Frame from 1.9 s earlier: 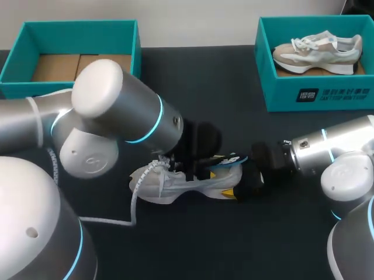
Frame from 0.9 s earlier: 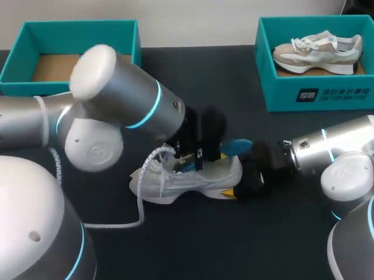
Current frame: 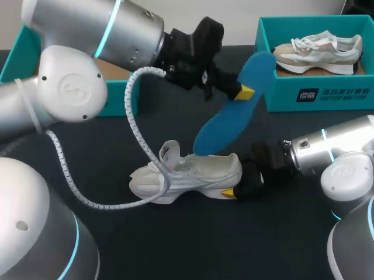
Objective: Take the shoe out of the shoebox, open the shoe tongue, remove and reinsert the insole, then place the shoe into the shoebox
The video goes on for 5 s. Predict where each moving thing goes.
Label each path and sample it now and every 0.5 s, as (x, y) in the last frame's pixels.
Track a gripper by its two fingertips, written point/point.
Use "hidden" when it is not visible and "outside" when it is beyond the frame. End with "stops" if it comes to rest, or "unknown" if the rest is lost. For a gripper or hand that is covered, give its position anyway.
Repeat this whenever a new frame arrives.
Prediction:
black and blue insole: (235, 107) (232, 91) (231, 88) (231, 84) (238, 90) (240, 101) stops
robot's left gripper: (250, 97)/(250, 98) (245, 75)/(246, 75) (244, 73)/(244, 73) (242, 59)/(242, 59) (249, 58)/(249, 58) (251, 68)/(251, 67) stops
robot's right gripper: (222, 196)/(221, 173) (223, 196)/(221, 173) (222, 196)/(221, 173) (223, 196)/(221, 173) (222, 196)/(221, 173) (222, 196)/(221, 173) (222, 195)/(221, 170) (228, 190)/(226, 164) (233, 184)/(231, 157) (229, 183)/(228, 156) (227, 179)/(227, 151)

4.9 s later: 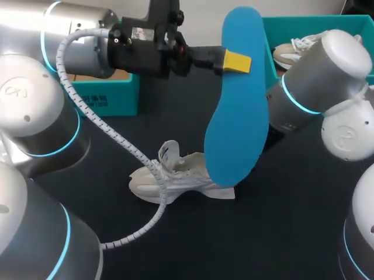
white and beige sneaker: (186, 179) (186, 179) (186, 179) (186, 179) (186, 179) (186, 179) (186, 178) (184, 175) (187, 174) (193, 172) (199, 171)
robot's right gripper: (227, 179)/(227, 151) (225, 178)/(224, 151) (220, 179)/(220, 152) (220, 178)/(219, 151) (210, 169)/(208, 143) (197, 168)/(196, 153) (198, 169)/(197, 163) (194, 169)/(195, 168) (205, 178)/(206, 178) (208, 178)/(209, 178) (210, 174)/(211, 174)

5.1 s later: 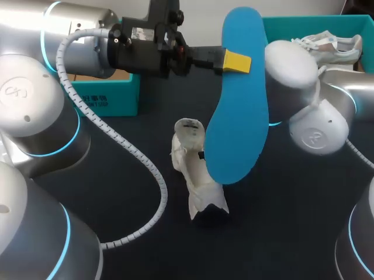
white and beige sneaker: (200, 171) (195, 167) (194, 171) stops
robot's right gripper: (211, 176)/(212, 176) (206, 171)/(207, 171) (205, 175)/(206, 175) (202, 178)/(205, 178) (192, 174)/(215, 177) (204, 172)/(227, 177) (210, 169)/(228, 176) (215, 151)/(228, 162) (225, 130)/(229, 146) (228, 106)/(228, 125) (225, 106)/(227, 127)

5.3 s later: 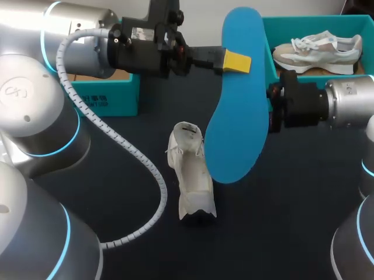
black and blue insole: (238, 101) (225, 98) (212, 95) (204, 96) (190, 107) (177, 119) (186, 129) (197, 135) (203, 131) (204, 129) (205, 132)
robot's left gripper: (249, 69)/(249, 69) (237, 71)/(237, 71) (213, 87)/(212, 89) (209, 92)/(209, 94) (188, 105)/(188, 107) (180, 126)/(180, 128) (184, 140)/(184, 141) (204, 148)/(204, 149) (206, 147)/(206, 148) (199, 145)/(199, 152) (177, 129)/(175, 150)
robot's right gripper: (224, 105)/(227, 126) (225, 105)/(227, 126) (225, 105)/(227, 126) (225, 105)/(227, 126) (225, 105)/(227, 126) (224, 105)/(226, 127) (213, 107)/(215, 130) (199, 112)/(201, 130) (201, 123)/(201, 125) (203, 124)/(203, 125) (204, 127)/(204, 128)

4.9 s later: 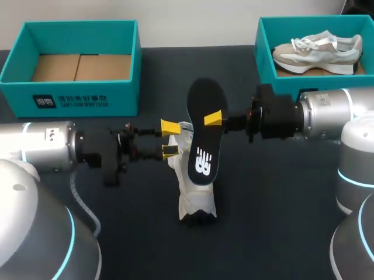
black and blue insole: (206, 131) (202, 134) (199, 136) (198, 137) (198, 137) (199, 138) (199, 139) (199, 138) (199, 138) (200, 138) (202, 139)
robot's left gripper: (180, 133)/(180, 152) (181, 114)/(169, 138) (184, 111)/(160, 134) (185, 109)/(152, 126) (188, 109)/(152, 124) (199, 108)/(160, 122) (218, 100)/(178, 109) (226, 99)/(186, 105) (228, 98)/(188, 104) (213, 93)/(174, 104) (188, 94)/(155, 111)
robot's right gripper: (204, 126)/(204, 127) (200, 130)/(200, 131) (197, 131)/(197, 132) (196, 133)/(196, 134) (197, 132)/(197, 133) (197, 133)/(198, 134) (197, 134)/(197, 135) (197, 135)/(197, 136) (197, 133)/(197, 134) (199, 132)/(199, 133) (201, 132)/(201, 133)

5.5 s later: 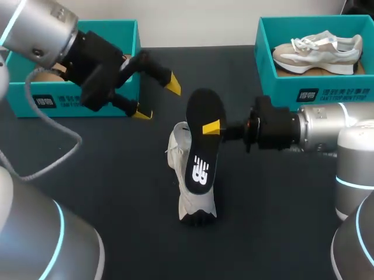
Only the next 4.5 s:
black and blue insole: (204, 140) (204, 140) (199, 143) (190, 144) (185, 146) (183, 147) (177, 149) (168, 150) (164, 147) (162, 146)
robot's left gripper: (178, 95)/(152, 117) (177, 106)/(155, 125) (176, 114)/(163, 137) (180, 120)/(176, 136) (189, 123)/(187, 133) (193, 130)/(193, 131) (188, 130)/(187, 131) (182, 138)/(181, 141) (178, 136)/(177, 138) (177, 136)/(177, 139)
robot's right gripper: (202, 135)/(202, 136) (203, 135)/(203, 136) (198, 136)/(198, 137) (187, 138)/(187, 139) (183, 140)/(183, 141) (183, 141)/(183, 142) (190, 139)/(192, 150) (196, 141)/(205, 144) (194, 140)/(205, 137) (197, 142)/(209, 136)

